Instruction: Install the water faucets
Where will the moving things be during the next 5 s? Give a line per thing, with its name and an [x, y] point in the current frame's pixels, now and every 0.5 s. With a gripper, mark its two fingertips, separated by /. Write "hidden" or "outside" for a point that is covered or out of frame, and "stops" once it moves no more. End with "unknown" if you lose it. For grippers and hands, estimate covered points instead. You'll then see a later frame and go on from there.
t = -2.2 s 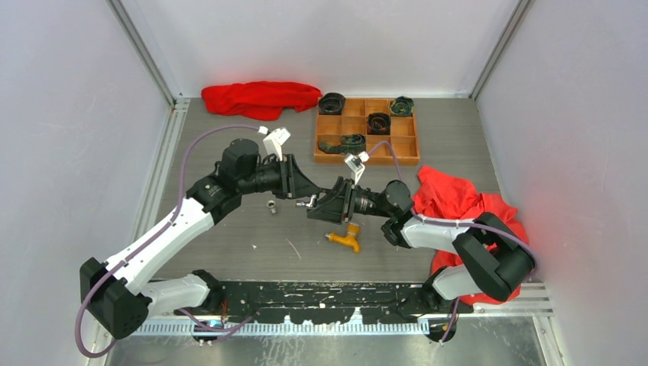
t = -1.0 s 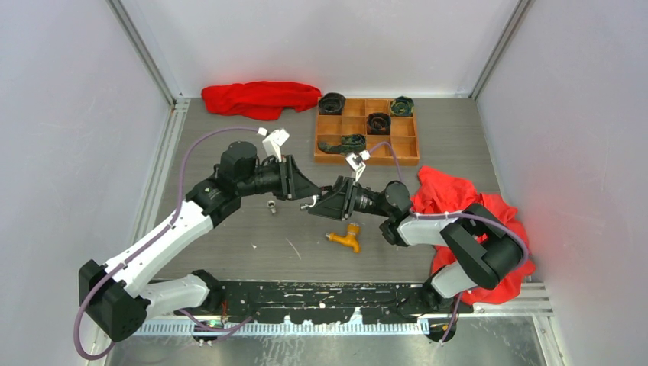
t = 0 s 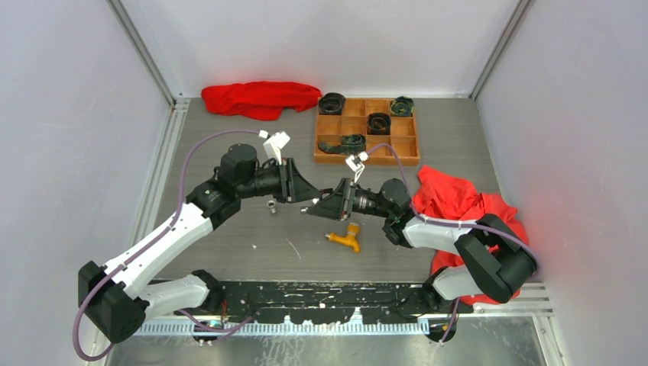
chrome faucet: [317, 203] [317, 203] [316, 203] [317, 205] [318, 205] [317, 205] [316, 204] [316, 204] [315, 203] [325, 196] [349, 184]
robot's left gripper: [316, 193]/[320, 193] [316, 193]/[320, 193] [316, 193]/[320, 194] [317, 195]/[321, 196] [317, 195]/[321, 196] [316, 194]/[320, 194] [316, 193]/[320, 193] [315, 194]/[320, 195] [315, 193]/[319, 194] [289, 180]/[308, 181] [255, 198]/[283, 193]
robot's right gripper: [308, 209]/[310, 207] [308, 209]/[310, 207] [307, 210]/[309, 208] [307, 211]/[309, 210] [310, 207]/[311, 204] [312, 207]/[310, 205] [309, 213]/[307, 212] [308, 212]/[307, 211] [307, 212]/[306, 211] [316, 205]/[317, 202] [341, 192]/[347, 188]

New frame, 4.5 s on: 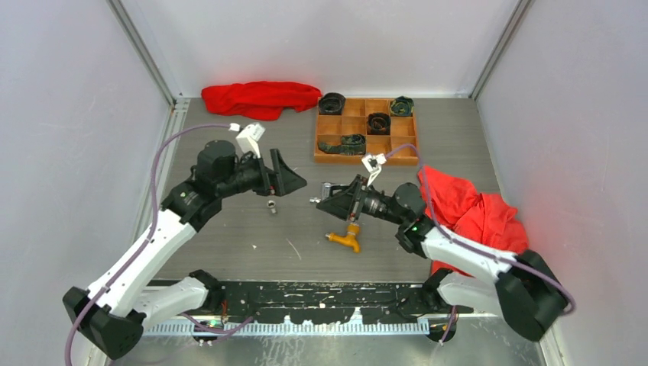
chrome faucet: [326, 195] [350, 183] [346, 188] [343, 190] [340, 191] [338, 191] [333, 191] [326, 194] [328, 190] [317, 231] [320, 233]
small metal elbow fitting: [272, 207] [272, 207] hidden [272, 207] [272, 207] [274, 206] [284, 196] [275, 180] [280, 184] [280, 196] [289, 213]
robot's left gripper: [287, 179]/[306, 180] [254, 200]/[282, 195] [252, 220]/[279, 213] [265, 210]/[281, 205] [266, 211]/[279, 207] [271, 211]/[277, 209] [287, 195]/[293, 193] [275, 184]/[278, 182] [281, 187]/[282, 183] [280, 200]/[280, 195] [291, 217]/[292, 213]
robot's right gripper: [317, 204]/[319, 201] [342, 192]/[347, 188] [339, 200]/[344, 196] [336, 202]/[341, 199] [333, 203]/[339, 200] [332, 203]/[337, 200] [328, 203]/[332, 199] [323, 205]/[326, 199] [323, 196]/[327, 188] [312, 228]/[315, 218] [316, 226]/[318, 218]

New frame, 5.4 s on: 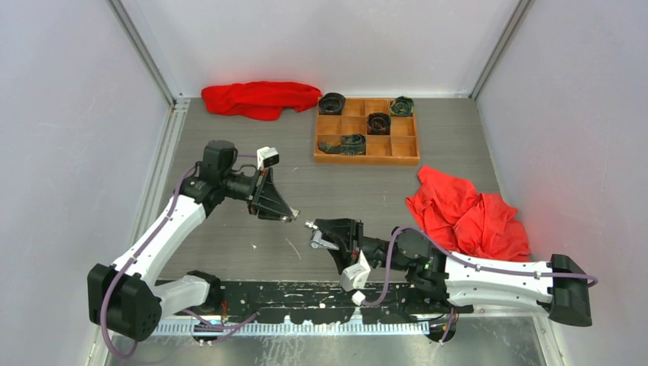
chrome faucet: [319, 237] [316, 235] [314, 235] [314, 234] [313, 231] [311, 229] [309, 225] [308, 225] [309, 222] [315, 217] [335, 204]
robot's left gripper: [292, 218]/[292, 214] [295, 219]/[295, 215] [296, 221]/[296, 217] [297, 222]/[298, 218] [299, 219]/[300, 215] [300, 212]/[302, 209] [302, 208]/[303, 204] [302, 209]/[304, 205] [303, 208]/[305, 204] [299, 203]/[301, 200] [268, 215]/[274, 214]
robot's right gripper: [312, 230]/[314, 223] [306, 231]/[307, 223] [307, 226]/[309, 219] [307, 225]/[309, 218] [308, 223]/[310, 216] [306, 219]/[309, 212] [304, 217]/[308, 210] [302, 221]/[306, 213] [301, 221]/[305, 212] [308, 213]/[313, 205] [337, 197]/[344, 190]

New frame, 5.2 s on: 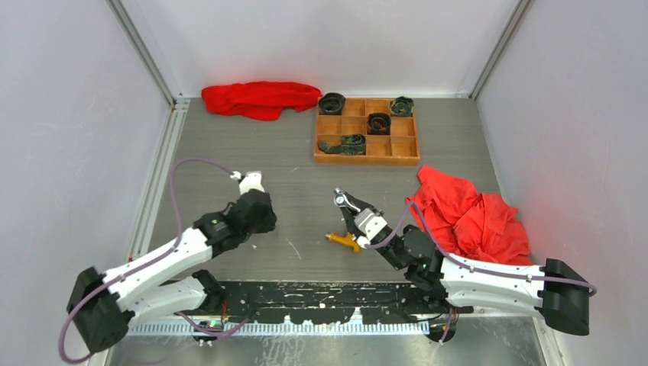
chrome faucet: [342, 200] [345, 201] [347, 201] [347, 202] [348, 202] [348, 205] [339, 217] [328, 226] [318, 226] [313, 226] [309, 226]
robot's left gripper: [266, 217]/[273, 216] [269, 213]/[276, 212] [263, 216]/[284, 212] [258, 214]/[284, 209] [267, 220]/[280, 219] [271, 219]/[278, 219] [276, 196]/[282, 195] [291, 201]/[294, 197] [292, 209]/[293, 204] [289, 217]/[289, 212] [289, 217]/[289, 212]
robot's right gripper: [337, 199]/[344, 192] [341, 200]/[347, 193] [341, 201]/[348, 194] [342, 202]/[348, 195] [343, 201]/[350, 195] [343, 202]/[349, 195] [334, 218]/[338, 209] [322, 220]/[323, 214] [316, 215]/[317, 212] [308, 212]/[309, 210] [305, 212]/[306, 210]

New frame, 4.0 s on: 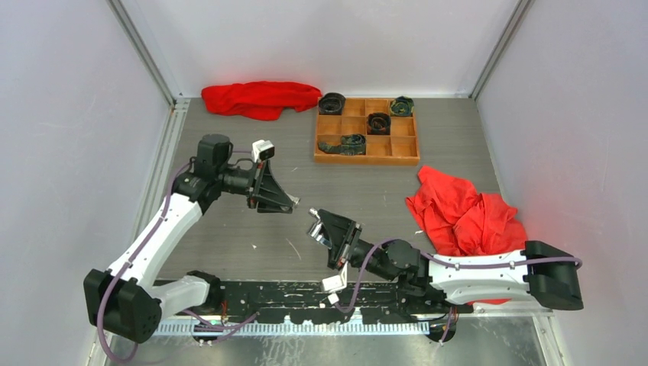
chrome faucet: [318, 226] [313, 226] [309, 226] stops
robot's right gripper: [316, 215]/[317, 212] [308, 212]/[309, 210] [305, 212]/[306, 210] [304, 214]/[305, 212] [303, 215]/[304, 213] [303, 215]/[304, 213] [303, 217]/[303, 214] [303, 218]/[302, 214] stops

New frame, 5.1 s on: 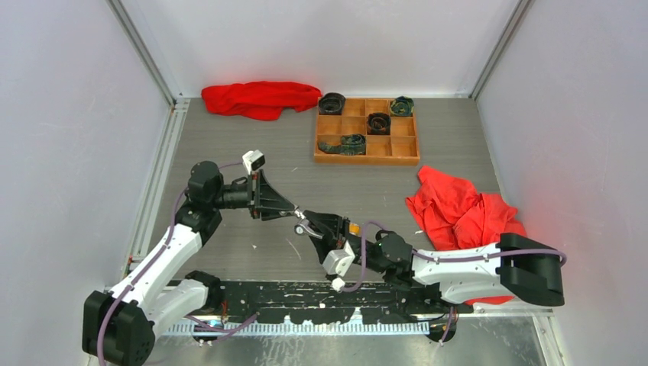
chrome faucet: [305, 225] [310, 225] [315, 225] [313, 227] [307, 230] [305, 231] [309, 228] [320, 226] [330, 225] stops
robot's left gripper: [294, 211]/[294, 206] [295, 208]/[295, 203] [294, 211]/[295, 206] [294, 212]/[295, 208] [294, 213]/[295, 209] [294, 216]/[294, 212] [293, 219]/[294, 215] [273, 224]/[279, 223] [264, 221]/[271, 221] [267, 225]/[274, 225] [261, 228]/[278, 227]
robot's right gripper: [299, 220]/[303, 212] [299, 219]/[303, 210] [314, 214]/[317, 208] [314, 218]/[314, 214] [304, 219]/[304, 216] [302, 220]/[303, 217] [302, 220]/[302, 217] [328, 215]/[331, 210] [330, 220]/[333, 214] stops

